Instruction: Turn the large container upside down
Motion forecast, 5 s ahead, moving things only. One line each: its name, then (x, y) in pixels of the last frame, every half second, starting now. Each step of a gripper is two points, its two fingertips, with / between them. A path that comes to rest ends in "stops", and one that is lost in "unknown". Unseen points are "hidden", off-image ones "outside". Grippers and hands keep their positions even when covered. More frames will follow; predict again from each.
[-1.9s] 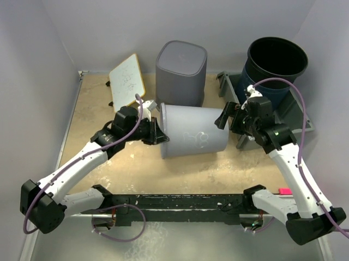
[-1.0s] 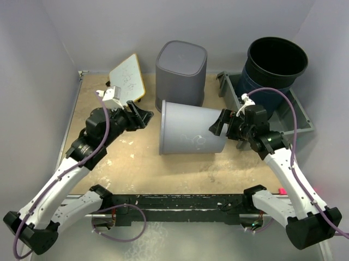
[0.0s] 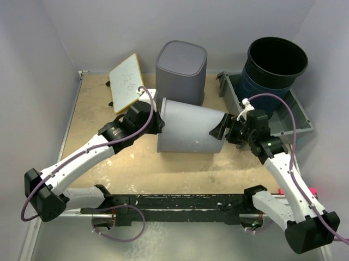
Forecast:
light gray round bin: (191, 127) (192, 124) (199, 126) (203, 129) (199, 126) stops
dark gray square bin: (181, 77) (181, 76) (185, 75) (188, 76) (188, 76) (188, 76) (188, 76) (187, 75) (180, 74) (155, 73) (141, 74)
yellow-framed whiteboard: (127, 83) (127, 83) (127, 83) (127, 83) (127, 83) (127, 83) (127, 83) (127, 83) (126, 83) (119, 83) (106, 87)
robot's left gripper: (162, 124)/(164, 124) (161, 123)/(163, 123) (165, 138)/(166, 138) (168, 145)/(169, 145) (161, 132)/(174, 133) (152, 108)/(165, 108) (143, 99)/(156, 97) (127, 102)/(142, 99) (124, 107)/(138, 104) (118, 110)/(132, 107) (114, 113)/(129, 109)
robot's right gripper: (210, 133)/(223, 136) (215, 127)/(225, 129) (210, 118)/(216, 116) (203, 120)/(208, 119) (204, 119)/(215, 118) (210, 118)/(225, 117) (206, 88)/(223, 90) (198, 62)/(214, 69) (190, 56)/(205, 62) (161, 59)/(174, 64) (150, 60)/(162, 64)

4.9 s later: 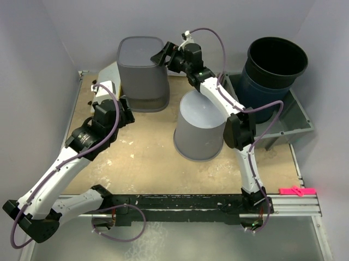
light gray round bin: (201, 124) (201, 124) (201, 124) (201, 124) (201, 124) (191, 102) (185, 85) stops
dark gray square bin: (143, 74) (131, 76) stops
yellow-framed whiteboard: (108, 86) (96, 89) stops
black ribbed bin: (269, 76) (269, 76) (269, 76) (269, 76) (269, 76) (269, 76) (269, 76) (269, 76) (269, 76) (270, 76) (279, 78)
dark blue round bin: (264, 89) (264, 89) (264, 89) (264, 89) (264, 89) (264, 89) (264, 89) (264, 89) (264, 89) (264, 89) (267, 97)
robot's right gripper: (151, 60)/(164, 64) (140, 61)/(152, 66) (164, 45)/(179, 49) (207, 116)/(224, 104) (207, 166)/(218, 154) (188, 126)/(203, 124) (183, 95)/(200, 97) (211, 66)/(236, 61) (246, 57)/(269, 53) (252, 63)/(257, 62) (259, 64)/(259, 64)

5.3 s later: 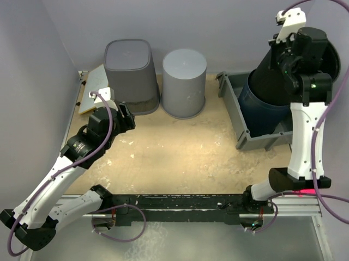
black ribbed bin: (291, 71) (285, 47) (237, 66) (193, 118) (169, 152) (170, 154) (178, 156) (180, 157) (179, 158) (178, 155) (164, 150)
robot's left gripper: (119, 118)/(132, 115) (119, 117)/(133, 115) (107, 101)/(120, 96) (104, 102)/(115, 95) (114, 114)/(126, 108) (122, 134)/(133, 127) (135, 153)/(144, 146) (139, 153)/(148, 145) (134, 163)/(145, 155) (142, 157)/(149, 150) (130, 135)/(139, 129)
robot's right gripper: (275, 51)/(276, 51) (292, 33)/(292, 33) (249, 54)/(249, 54) (210, 104)/(210, 104) (189, 130)/(190, 130) (195, 132)/(199, 133) (198, 133)/(204, 132) (202, 134)/(205, 134) (200, 135)/(202, 134) (198, 133)/(200, 132) (191, 128)/(192, 128)

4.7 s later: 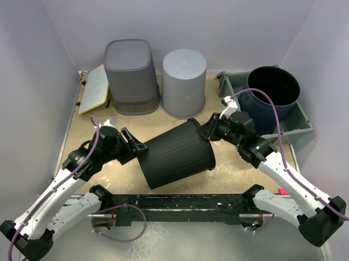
black ribbed bin: (177, 154) (157, 147) (149, 160) (153, 162) (142, 159) (132, 157) (117, 150) (101, 144) (94, 141) (92, 141) (81, 141)
robot's left gripper: (139, 154)/(147, 147) (132, 122)/(140, 116) (153, 109)/(160, 104) (155, 108)/(162, 103) (144, 97)/(154, 94) (124, 95)/(134, 90) (114, 96)/(125, 90) (114, 97)/(125, 92) (144, 116)/(156, 114) (130, 135)/(142, 134) (113, 132)/(124, 128)
robot's right gripper: (196, 131)/(198, 130) (188, 129)/(189, 130) (171, 144)/(173, 144) (179, 140)/(191, 142) (198, 169)/(209, 165) (167, 181)/(176, 174) (139, 159)/(149, 155) (127, 158)/(137, 153) (207, 101)/(227, 100) (246, 76)/(267, 77) (243, 87)/(251, 87)

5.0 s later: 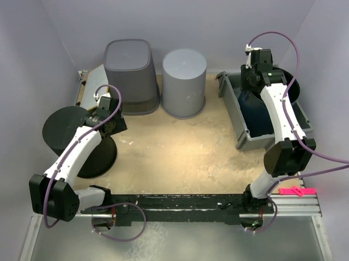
black ribbed bin: (80, 141) (79, 142) (79, 142) (79, 142) (79, 142) (79, 142) (79, 142) (79, 142) (66, 142) (61, 142) (61, 142)
dark blue round bin: (268, 101) (272, 105) (291, 76) (229, 102) (194, 129) (176, 135) (176, 136) (159, 137) (138, 132) (136, 128) (147, 131)
robot's left gripper: (112, 131)/(123, 128) (115, 110)/(126, 106) (118, 104)/(129, 100) (107, 98)/(118, 92) (119, 115)/(129, 109) (130, 130)/(139, 124) (144, 135)/(147, 131) (139, 122)/(140, 121) (127, 107)/(128, 107) (136, 108)/(137, 108) (149, 115)/(155, 116)
robot's right gripper: (245, 87)/(250, 87) (254, 85)/(255, 85) (284, 58)/(284, 58) (225, 95)/(225, 95) (205, 113)/(205, 113) (202, 118)/(202, 118) (202, 121)/(202, 121) (196, 126)/(199, 129) (173, 143)/(179, 145) (161, 150)/(168, 151) (175, 156)/(186, 156)

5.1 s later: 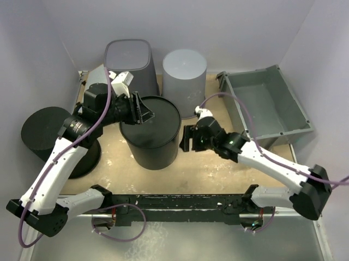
dark blue round bin: (151, 132) (151, 132) (151, 132) (144, 132) (136, 131) stops
large gray-green crate: (264, 109) (264, 109) (264, 109) (262, 110) (259, 112) (252, 113) (246, 111) (242, 107) (241, 106) (245, 105) (250, 103)
robot's left gripper: (149, 113)/(155, 114) (170, 108)/(176, 109) (201, 123)/(208, 127) (181, 129)/(187, 131) (169, 120)/(176, 122) (168, 118)/(175, 120) (168, 118)/(175, 120) (169, 119)/(176, 121) (174, 119)/(181, 122) (187, 119)/(194, 121) (206, 122)/(215, 124)
robot's right gripper: (181, 145)/(195, 143) (236, 112)/(256, 114) (234, 107)/(251, 108) (233, 110)/(238, 110) (235, 107)/(235, 107) (239, 101)/(240, 101) (239, 96)/(240, 96) (239, 91)/(240, 92) (246, 91)/(245, 92) (255, 90)/(254, 91) (270, 88)/(270, 89)

